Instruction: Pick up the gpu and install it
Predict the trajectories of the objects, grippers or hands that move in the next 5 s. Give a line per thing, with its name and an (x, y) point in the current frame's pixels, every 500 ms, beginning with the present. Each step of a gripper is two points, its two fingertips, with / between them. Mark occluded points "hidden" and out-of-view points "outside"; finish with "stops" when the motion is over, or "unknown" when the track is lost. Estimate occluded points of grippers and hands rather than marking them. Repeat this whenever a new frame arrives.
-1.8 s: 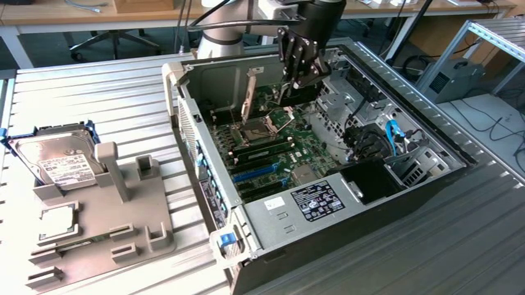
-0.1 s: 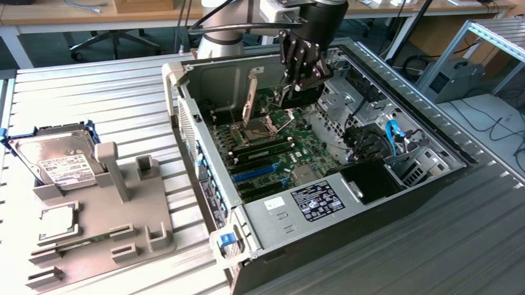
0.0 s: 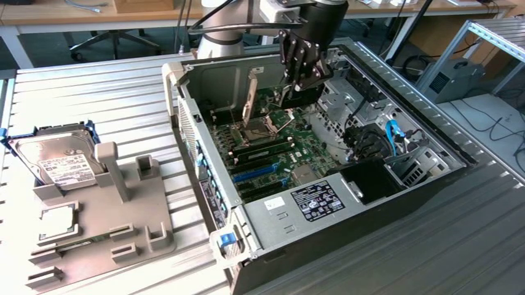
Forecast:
graphics card with metal bracket: (277, 102) (277, 103) (278, 104) (278, 105) (278, 106) (279, 106) (279, 107) (278, 110) (278, 112) stops
gripper: (289, 90)/(293, 96) (289, 90)/(293, 96) (289, 91)/(294, 97) (290, 92)/(294, 98) (290, 93)/(295, 99) (291, 94)/(295, 100) (291, 94)/(295, 100) (291, 95)/(295, 101) (290, 97)/(294, 103) (289, 101)/(294, 107) (289, 104)/(293, 110)

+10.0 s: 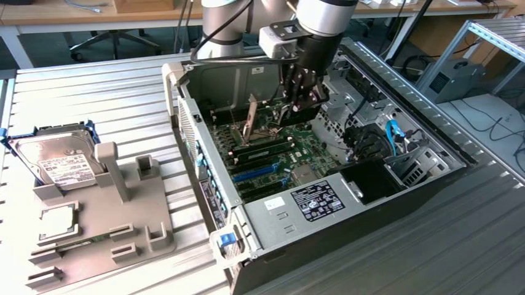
graphics card with metal bracket: (276, 122) (276, 123) (277, 125) (278, 127) (279, 129) (280, 130) (281, 132) (282, 133) stops
gripper: (288, 109)/(292, 115) (288, 110)/(292, 116) (289, 112)/(293, 118) (290, 113)/(294, 119) (291, 115)/(295, 121) (292, 116)/(296, 122) (293, 117)/(297, 123) (293, 119)/(298, 125) stops

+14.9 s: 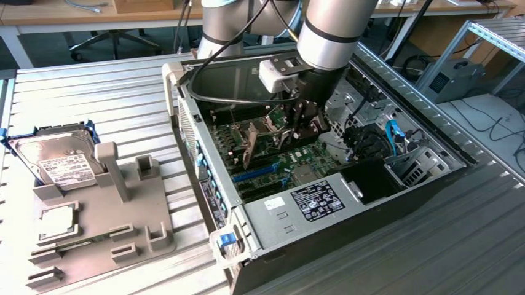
graphics card with metal bracket: (276, 148) (275, 150) (268, 155) (258, 160) (254, 162) (251, 163) (249, 164) (248, 166) stops
gripper: (288, 134)/(293, 140) (288, 135)/(292, 141) (286, 139)/(290, 145) (271, 148)/(275, 155) (267, 150)/(270, 156) (264, 151)/(267, 157) (262, 152)/(265, 158) (261, 153)/(265, 160) stops

